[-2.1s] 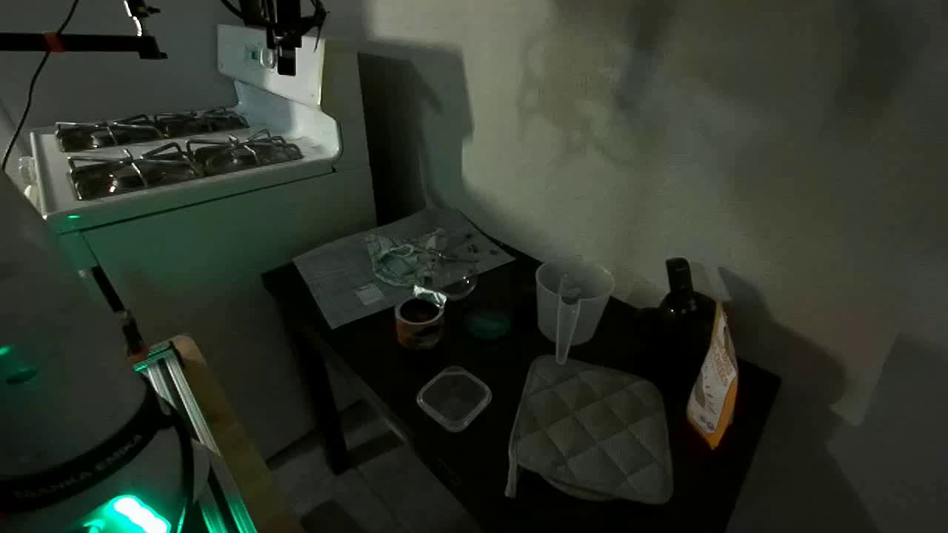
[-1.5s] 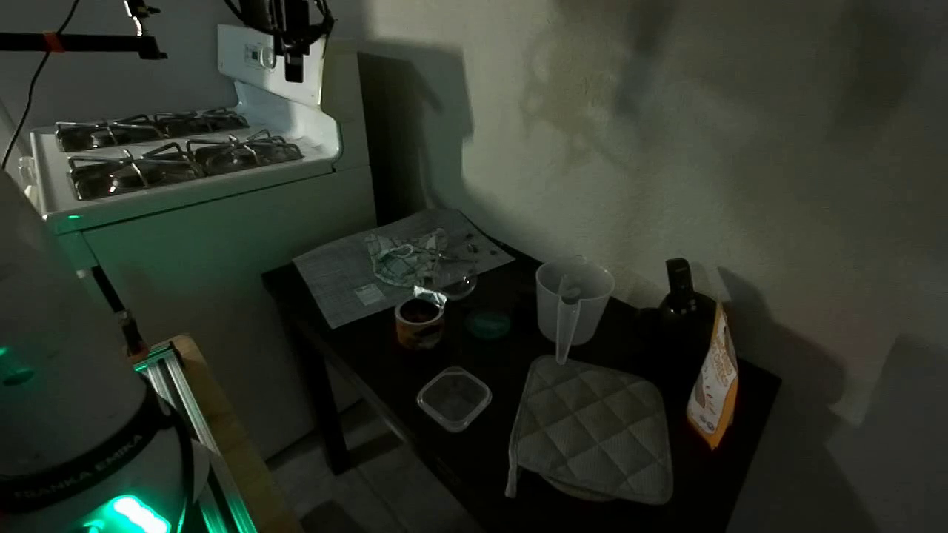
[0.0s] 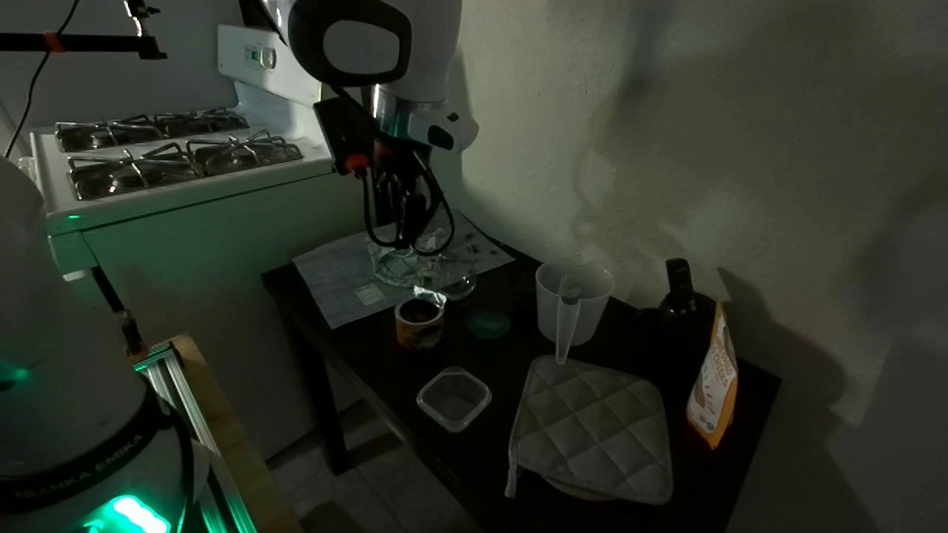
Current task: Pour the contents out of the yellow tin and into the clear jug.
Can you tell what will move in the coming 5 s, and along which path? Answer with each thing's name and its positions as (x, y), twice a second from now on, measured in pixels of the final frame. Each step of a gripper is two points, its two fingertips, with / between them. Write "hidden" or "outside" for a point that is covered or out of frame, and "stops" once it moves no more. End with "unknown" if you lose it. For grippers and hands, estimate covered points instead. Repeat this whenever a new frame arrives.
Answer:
yellow tin: (419, 321) (419, 321) (419, 321) (419, 321) (419, 321) (426, 317) (459, 294) (491, 271) (541, 238) (593, 221) (604, 232)
gripper: (403, 247)/(387, 213) (403, 283)/(372, 246) (420, 278)/(389, 243) (446, 308)/(415, 276) (444, 331)/(422, 305) (440, 330)/(428, 316) (435, 328)/(432, 324) (479, 311)/(474, 309) (560, 225)/(555, 223) (618, 229)/(613, 228) (625, 235)/(621, 234)

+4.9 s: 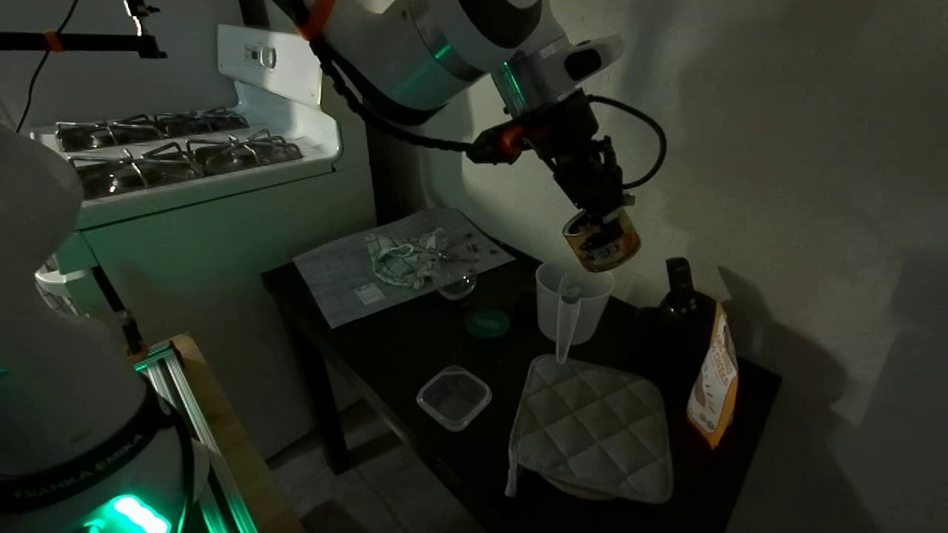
yellow tin: (601, 237) (613, 219) (624, 200) (633, 195) (637, 215) (624, 219) (566, 217) (525, 228) (487, 250) (444, 274) (401, 299)
gripper: (617, 237)/(613, 236) (621, 216)/(619, 217) (620, 191)/(618, 194) (639, 163)/(636, 167) (639, 187)/(637, 190) (654, 227)/(650, 228) (579, 205)/(574, 205) (539, 222)/(534, 223) (510, 232)/(504, 233) (453, 274)/(448, 274) (424, 295)/(419, 294)

